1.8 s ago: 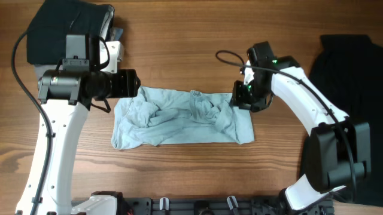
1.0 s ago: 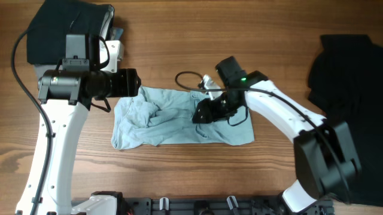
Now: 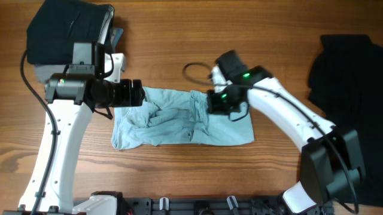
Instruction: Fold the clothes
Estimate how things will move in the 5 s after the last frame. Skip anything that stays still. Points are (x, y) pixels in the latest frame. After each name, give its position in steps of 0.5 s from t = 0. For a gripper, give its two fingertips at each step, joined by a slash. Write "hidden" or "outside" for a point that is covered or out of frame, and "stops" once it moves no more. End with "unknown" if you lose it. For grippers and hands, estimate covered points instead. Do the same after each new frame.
light blue shirt: (182, 118) (182, 118) (182, 118) (182, 118) (182, 118) (182, 118) (185, 118) (185, 118) (185, 116) (198, 117) (198, 117)
robot's left gripper: (117, 97)/(143, 96) (118, 97)/(144, 95) (116, 103)/(145, 98) (122, 121)/(146, 114) (119, 122)/(143, 116) (107, 118)/(131, 109) (131, 119)/(150, 115) (142, 132)/(143, 132) (161, 97)/(162, 97) (209, 120)/(222, 123) (167, 92)/(177, 91)
robot's right gripper: (211, 110)/(211, 110) (195, 113)/(195, 113) (227, 112)/(228, 112) (235, 112)/(237, 112) (236, 112)/(238, 112) (236, 112)/(239, 113) (236, 112)/(239, 113) (242, 114)/(242, 114) (266, 106)/(266, 107) (267, 106)/(267, 106) (224, 102)/(231, 101)

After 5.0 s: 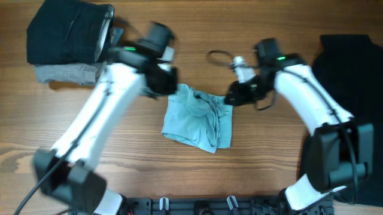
light blue shirt: (198, 117) (198, 117) (198, 117) (198, 117) (200, 116) (204, 115) (203, 111) (201, 107) (202, 107) (205, 106) (209, 103)
robot's left gripper: (167, 92)/(177, 91) (123, 83)/(137, 78) (121, 83)/(139, 76) (131, 89)/(143, 85) (147, 112)/(170, 106) (173, 133)/(181, 132) (166, 103)/(167, 102) (161, 88)/(175, 78) (171, 126)/(190, 111) (193, 124)/(207, 109) (191, 111)/(203, 99)
robot's right gripper: (224, 102)/(231, 101) (200, 109)/(208, 105) (227, 100)/(235, 99) (219, 101)/(235, 99) (237, 113)/(237, 113) (232, 109)/(243, 109) (224, 98)/(235, 97) (227, 115)/(228, 115) stops

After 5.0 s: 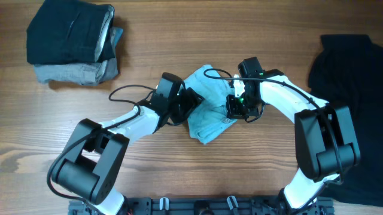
light blue shirt: (209, 103) (206, 101) (204, 99) (190, 91) (129, 60) (68, 29) stops
robot's left gripper: (191, 111)/(203, 99) (200, 102)/(208, 95) (204, 103)/(204, 103) (195, 74)/(195, 74) (93, 2)/(93, 1) (60, 37)/(63, 24) (27, 48)/(36, 29) (81, 60)/(110, 56) (99, 100)/(134, 104) stops
robot's right gripper: (229, 116)/(229, 116) (229, 116)/(230, 116) (231, 118)/(231, 118) (238, 99)/(240, 99) (239, 102)/(241, 102) (239, 105)/(241, 105) (239, 105)/(241, 105) (252, 86)/(263, 85) (266, 110)/(305, 94) (263, 124)/(300, 110) (261, 100)/(297, 92)

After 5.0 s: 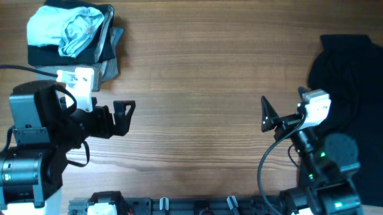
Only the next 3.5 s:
robot's left gripper: (99, 100)/(133, 104) (99, 100)/(133, 104) (99, 100)/(133, 104) (98, 99)/(133, 104) (89, 81)/(126, 87) (91, 110)/(123, 110) (100, 114)/(129, 113) (100, 114)/(129, 113)
robot's right gripper: (261, 100)/(297, 92) (257, 117)/(289, 109) stops

